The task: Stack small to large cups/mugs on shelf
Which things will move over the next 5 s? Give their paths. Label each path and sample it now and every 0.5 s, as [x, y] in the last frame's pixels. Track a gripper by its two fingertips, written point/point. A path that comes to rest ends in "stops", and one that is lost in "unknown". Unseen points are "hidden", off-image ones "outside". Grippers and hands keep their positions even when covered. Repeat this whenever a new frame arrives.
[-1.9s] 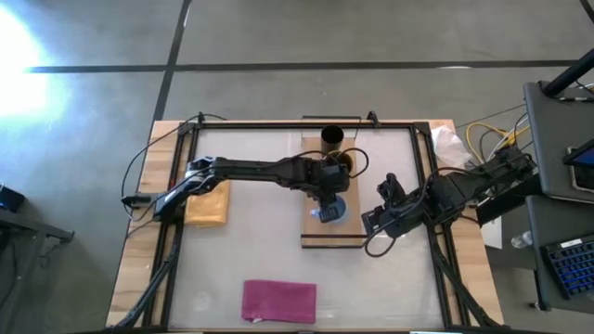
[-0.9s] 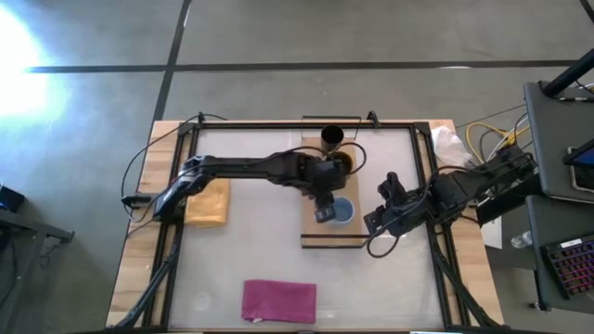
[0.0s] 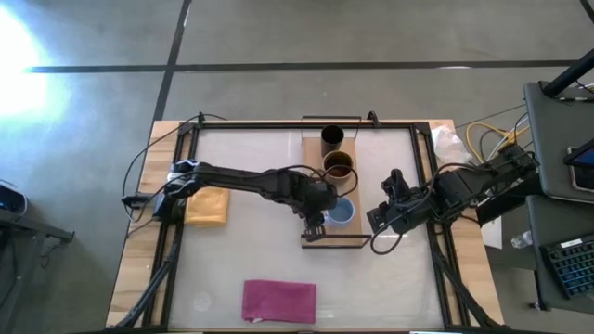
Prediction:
robot's left gripper: [323, 215]/[324, 220] [324, 218]/[325, 223] [325, 209]/[326, 214] [322, 204]/[324, 209] [316, 204]/[318, 209] [316, 205]/[317, 210] [316, 204]/[317, 209] [324, 195]/[325, 201] [306, 199]/[305, 205] [296, 174]/[295, 178] [296, 151]/[295, 155]
robot's right gripper: [374, 213]/[375, 213] [374, 212]/[374, 211] [375, 217]/[376, 217] [373, 223]/[374, 223] [367, 217]/[368, 217] [357, 211]/[357, 211] [354, 210]/[354, 209] [354, 196]/[354, 195] [362, 201]/[361, 200] [365, 183]/[365, 183] [380, 169]/[380, 169]

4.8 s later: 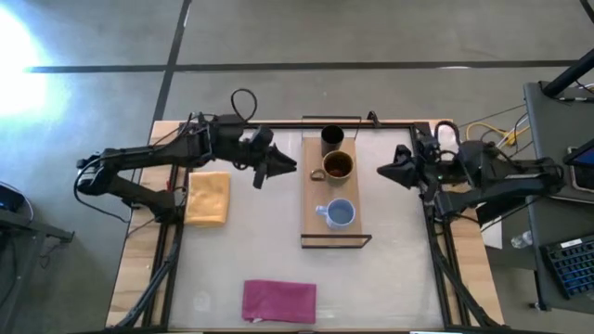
robot's left gripper: [294, 161]/[293, 165] [296, 141]/[295, 146] [308, 142]/[310, 144] [314, 138]/[314, 138] [317, 147]/[317, 147] [322, 146]/[322, 146] [324, 143]/[324, 143] [325, 139]/[325, 139] [325, 135]/[325, 135] [308, 132]/[308, 133] [260, 183]/[260, 183]
robot's right gripper: [378, 172]/[377, 172] [374, 163]/[374, 163] [391, 136]/[392, 136] [380, 133]/[381, 133] [379, 134]/[380, 134] [382, 133]/[382, 133] [381, 133]/[382, 133] [382, 133]/[382, 133] [382, 136]/[382, 135] [362, 156]/[363, 156] [383, 188]/[383, 188]

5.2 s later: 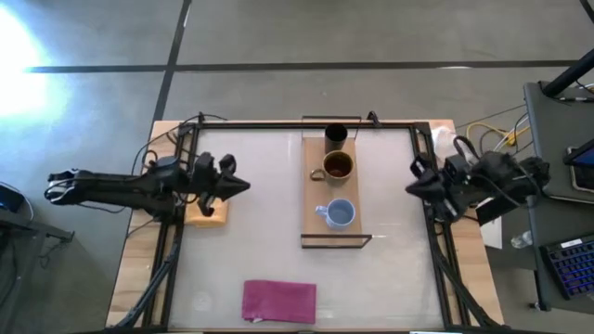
robot's left gripper: [246, 184]/[246, 184] [247, 172]/[247, 173] [249, 182]/[249, 182] [240, 184]/[240, 184] [232, 184]/[232, 184] [234, 188]/[233, 188] stops
robot's right gripper: [405, 191]/[405, 191] [415, 183]/[415, 182] [394, 195]/[393, 195] [390, 196]/[390, 195] [386, 199]/[386, 198] [380, 193]/[380, 192] stops

